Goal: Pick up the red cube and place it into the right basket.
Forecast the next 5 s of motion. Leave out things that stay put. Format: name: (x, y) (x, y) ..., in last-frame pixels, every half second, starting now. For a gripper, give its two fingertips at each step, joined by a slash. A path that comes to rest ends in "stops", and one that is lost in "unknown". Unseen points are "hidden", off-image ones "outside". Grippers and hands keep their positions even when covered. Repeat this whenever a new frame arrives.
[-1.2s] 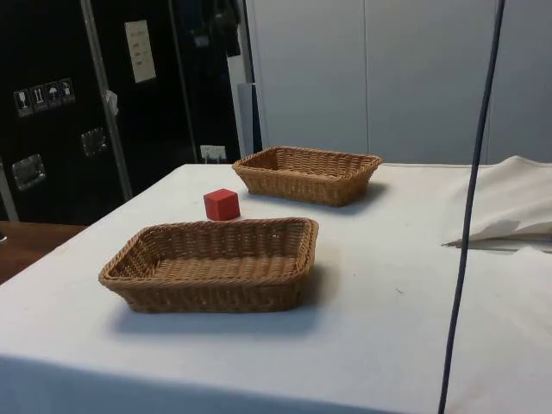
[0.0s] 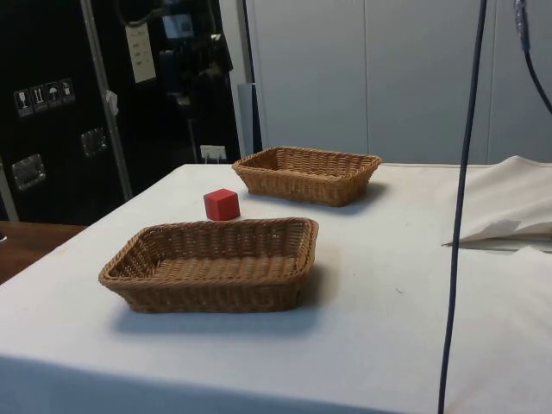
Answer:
red cube: (222, 205) (222, 205) (222, 205) (222, 205) (222, 205) (222, 205) (222, 205) (223, 202) (224, 194) (225, 179) (230, 158)
robot gripper: (189, 116)/(223, 103) (184, 139)/(221, 126) (179, 161)/(219, 150) (186, 178)/(223, 165) (194, 189)/(228, 174) (200, 196)/(232, 181) (204, 204)/(235, 187) (207, 206)/(235, 188) (208, 199)/(231, 182) (209, 185)/(230, 168) (214, 164)/(235, 147)

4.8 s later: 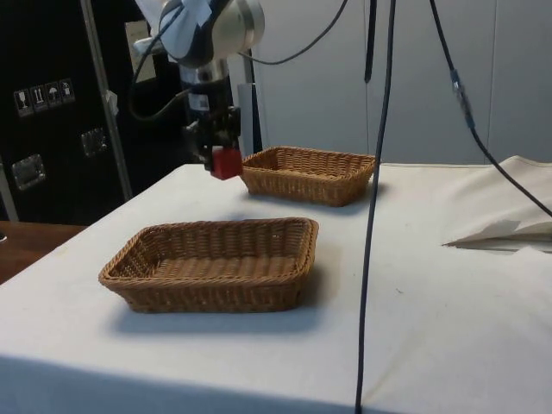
red cube: (225, 163) (238, 150) (252, 143) (268, 140) (281, 143) (290, 157) (291, 169) stops
robot gripper: (210, 169)/(231, 153) (222, 156)/(241, 140) (235, 150)/(254, 134) (252, 146)/(267, 130) (266, 149)/(279, 134) (276, 162)/(288, 146) (277, 171)/(290, 155) (273, 166)/(289, 151) (266, 146)/(280, 133) (253, 135)/(268, 121) (242, 127)/(257, 112)

